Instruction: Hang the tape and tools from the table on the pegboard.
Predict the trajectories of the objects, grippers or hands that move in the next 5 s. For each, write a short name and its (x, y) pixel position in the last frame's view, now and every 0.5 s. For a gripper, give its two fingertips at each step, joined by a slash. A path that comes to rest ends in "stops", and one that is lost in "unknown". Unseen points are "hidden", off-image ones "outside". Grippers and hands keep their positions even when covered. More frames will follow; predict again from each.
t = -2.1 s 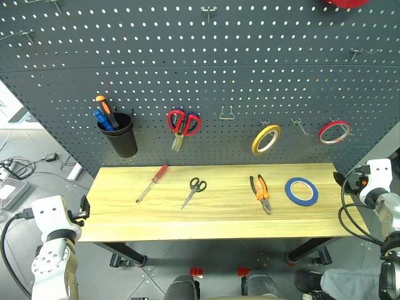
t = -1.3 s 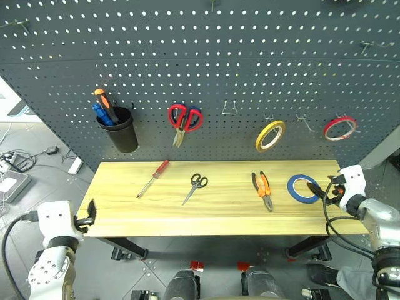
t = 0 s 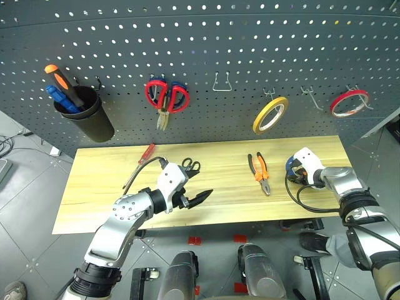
blue tape roll: (302, 169) (310, 152) (318, 116) (309, 99) (292, 102) (292, 105) (285, 102) (281, 101) (277, 101) (279, 100) (285, 101)
orange and black pliers: (260, 172) (258, 171) (255, 169) (254, 169) (254, 169) (253, 168) (248, 167) (246, 167) (231, 166) (207, 120) (181, 31)
small black scissors: (187, 172) (186, 172) (182, 172) (181, 172) (181, 172) (180, 173) (176, 173) stops
red-handled screwdriver: (141, 164) (139, 165) (135, 166) (134, 167) (134, 167) (133, 167) (128, 169) stops
left gripper: (200, 171)/(213, 189) (208, 165)/(221, 184) (218, 153)/(231, 173) (224, 138)/(238, 157) (216, 138)/(231, 158) (190, 168)/(201, 188) (183, 165)/(193, 185) (183, 163)/(193, 182) (169, 160)/(182, 178) (153, 144)/(171, 160) (147, 113)/(171, 127)
right gripper: (289, 176)/(296, 167) (292, 163)/(298, 158) (292, 132)/(301, 126) (285, 119)/(299, 111) (264, 139)/(284, 127) (240, 174)/(255, 164) (241, 170)/(251, 162) (241, 169)/(249, 165) (227, 173)/(235, 167) (198, 129)/(211, 122) (165, 41)/(186, 32)

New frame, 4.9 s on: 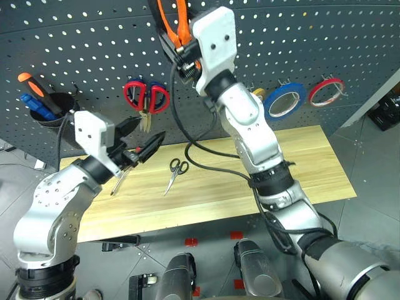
blue tape roll: (284, 101) (286, 100) (284, 100) (287, 100) (290, 101) (287, 102) (291, 101) (288, 102) (288, 102) (290, 103) (293, 103)
orange and black pliers: (180, 30) (185, 40) (194, 57) (199, 67) (203, 68) (204, 68) (205, 67) (205, 67) (206, 67) (208, 67) (210, 67)
small black scissors: (176, 174) (174, 174) (175, 174) (175, 174) (177, 173) (177, 173) (176, 175) (167, 160) (155, 130) (153, 119) (152, 109)
left gripper: (142, 117)/(166, 131) (155, 107)/(180, 121) (147, 112)/(172, 124) (144, 130)/(170, 139) (147, 165)/(169, 173) (165, 175)/(180, 181) (172, 178)/(177, 180) (162, 164)/(166, 166) (146, 142)/(154, 144) (138, 147)/(154, 149) (130, 152)/(154, 154)
right gripper: (162, 38)/(184, 29) (175, 54)/(194, 43) (183, 71)/(203, 59) (193, 95)/(219, 80) (197, 175)/(214, 153) (195, 197)/(208, 171) (202, 188)/(216, 164) (207, 176)/(222, 150) (204, 165)/(220, 138) (204, 162)/(221, 135) (204, 158)/(221, 132)

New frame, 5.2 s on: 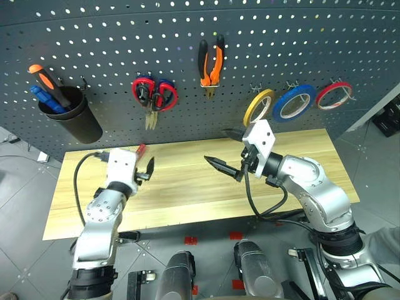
blue tape roll: (294, 103) (296, 100) (295, 95) (289, 92) (287, 96) (297, 104) (294, 109) (285, 111) (276, 113) (271, 115) (274, 122)
orange and black pliers: (211, 67) (209, 64) (205, 58) (197, 54) (201, 58) (217, 66) (214, 76) (206, 81) (199, 85) (196, 90) (202, 97)
small black scissors: (152, 104) (149, 101) (143, 97) (134, 96) (138, 98) (156, 100) (156, 108) (151, 114) (144, 118) (144, 123) (152, 127)
red-handled screwdriver: (132, 166) (129, 165) (125, 164) (120, 174) (104, 162) (56, 91) (23, 41) (50, 60) (62, 106) (72, 128) (86, 129)
left gripper: (126, 154)/(154, 156) (116, 160)/(141, 161) (120, 158)/(136, 159) (120, 166)/(128, 167) (100, 155)/(112, 157) (49, 81)/(64, 82) (14, 30)/(30, 29) (28, 41)/(55, 41) (15, 56)/(59, 58) (51, 85)/(96, 90) (95, 142)/(128, 145)
right gripper: (204, 156)/(221, 131) (184, 165)/(201, 141) (169, 169)/(189, 144) (168, 171)/(187, 144) (168, 170)/(182, 136) (172, 145)/(187, 111) (167, 110)/(189, 79) (156, 108)/(179, 75) (157, 112)/(179, 78) (175, 126)/(197, 97) (208, 146)/(230, 126)

